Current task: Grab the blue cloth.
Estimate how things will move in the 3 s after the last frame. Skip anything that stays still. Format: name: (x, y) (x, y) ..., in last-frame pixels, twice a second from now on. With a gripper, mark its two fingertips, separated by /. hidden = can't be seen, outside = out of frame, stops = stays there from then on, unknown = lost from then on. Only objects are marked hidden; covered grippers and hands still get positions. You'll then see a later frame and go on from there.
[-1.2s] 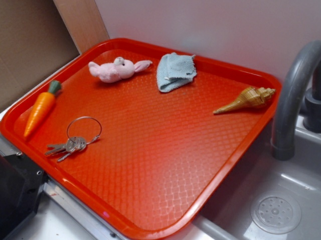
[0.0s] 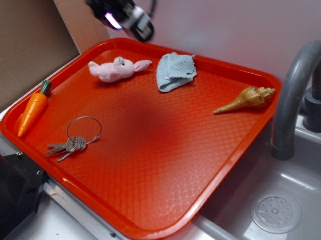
light blue cloth: (175, 72) (175, 72) (175, 72) (175, 72) (175, 73) (161, 87) (143, 85)
robot's right gripper: (126, 24)/(148, 33) (145, 39)/(169, 49) (147, 43)/(173, 52) (167, 60)/(196, 66) (173, 70)/(197, 75) (162, 83)/(176, 87) (151, 79)/(160, 82)

